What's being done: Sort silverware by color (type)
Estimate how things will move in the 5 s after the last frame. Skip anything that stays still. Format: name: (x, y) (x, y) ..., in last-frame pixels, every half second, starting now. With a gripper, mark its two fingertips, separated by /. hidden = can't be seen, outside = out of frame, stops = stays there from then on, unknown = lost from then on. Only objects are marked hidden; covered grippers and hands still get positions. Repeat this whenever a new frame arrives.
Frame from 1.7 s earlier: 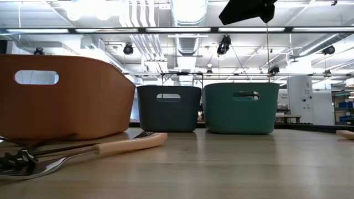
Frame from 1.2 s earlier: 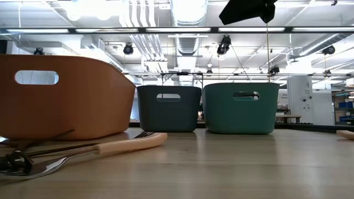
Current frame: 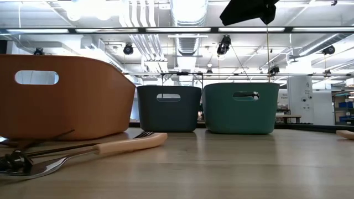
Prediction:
dark slender metal utensil: (25, 145) (12, 132) (6, 123) (1, 135) hidden hidden hidden hidden hidden hidden hidden
robot's left gripper: outside outside outside outside outside outside (90, 26)/(90, 26) (94, 64)/(94, 64) (76, 84)/(76, 84) (82, 90)/(82, 90) (85, 99)/(86, 99)

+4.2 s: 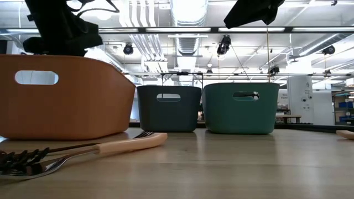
robot's left gripper: (79, 86)/(79, 86) (85, 95)/(85, 95) (85, 99)/(87, 100) (90, 95)/(92, 95) (100, 67)/(101, 68) (128, 22)/(127, 21) (133, 8)/(133, 7) (135, 5)/(134, 4) stops
robot's right gripper: (226, 25)/(227, 27) (225, 24)/(227, 27) (225, 24)/(227, 27) (225, 24)/(227, 27) (222, 30)/(225, 34) (233, 37)/(236, 43) (286, 64)/(290, 68) (340, 87)/(346, 88) outside outside outside

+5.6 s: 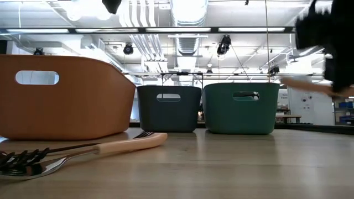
peach-handled fork: (329, 90) (273, 38) (252, 35) (232, 32) (224, 33) (226, 42) (220, 51) (217, 56) (219, 54) (215, 58) (214, 65)
robot's left gripper: outside outside outside outside outside outside outside/(165, 0) (157, 7)/(158, 8) outside outside outside
robot's right gripper: (339, 95)/(339, 97) (253, 19)/(252, 22) outside (215, 11)/(215, 13) (213, 20)/(214, 21) (219, 30)/(220, 31) (208, 45)/(209, 45) (206, 54)/(207, 54) (213, 52)/(215, 53) (204, 54)/(205, 54) (206, 63)/(207, 64)

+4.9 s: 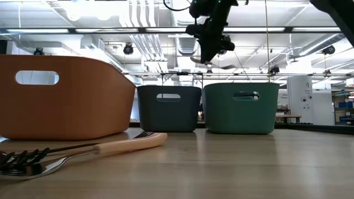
peach-handled fork: (211, 64) (227, 68) (233, 73) (236, 81) (239, 90) (242, 96) hidden hidden hidden hidden hidden
robot's left gripper: outside (122, 5)/(123, 5) (120, 10)/(121, 11) (118, 14)/(119, 15) (118, 15)/(119, 17) stops
robot's right gripper: (204, 63)/(205, 63) (218, 70)/(220, 71) (224, 77)/(226, 77) (224, 88)/(226, 88) (228, 98)/(231, 98) (231, 101)/(233, 101) (237, 103)/(239, 102) (241, 109)/(243, 109) (241, 112)/(243, 112) stops

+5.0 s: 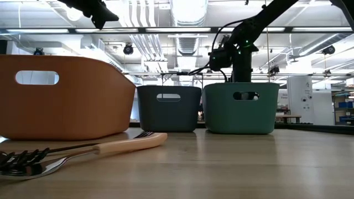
robot's left gripper: (116, 17)/(117, 18) (116, 18)/(117, 19) (116, 18)/(117, 19) (116, 18)/(117, 19) (116, 18)/(116, 19) (116, 19)/(116, 20) (116, 18)/(116, 19) (122, 15)/(123, 15) outside outside (98, 8)/(96, 3)
robot's right gripper: (240, 114)/(242, 114) (242, 118)/(244, 118) (242, 119)/(244, 119) (242, 122)/(245, 122) (242, 122)/(245, 122) (240, 122)/(247, 122) (226, 100)/(233, 101) (218, 58)/(224, 60) (206, 28)/(210, 32) (216, 13)/(218, 19) (218, 10)/(219, 17)

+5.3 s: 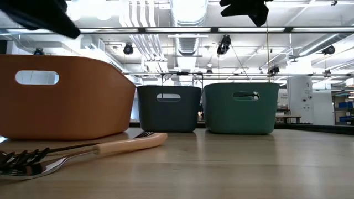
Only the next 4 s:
black metal fork: (69, 148) (69, 148) (69, 148) (70, 148) (71, 148) (75, 148) (74, 128) (65, 80) (63, 77)
peach-handled fork: (88, 152) (88, 152) (88, 152) (89, 152) (90, 152) (97, 154) (102, 155) stops
robot's left gripper: (79, 34)/(76, 31) (74, 70)/(70, 68) (73, 116)/(64, 118) (76, 138)/(72, 146) (86, 149)/(86, 153) (85, 154)/(85, 154) (87, 144)/(87, 144) (91, 81)/(91, 81) (98, 43)/(98, 43)
robot's right gripper: (220, 7)/(221, 15) (218, 2)/(218, 11) outside/(220, 8) outside/(221, 3) outside/(221, 3) outside/(221, 4) outside/(222, 7) outside/(222, 6) outside/(224, 4)

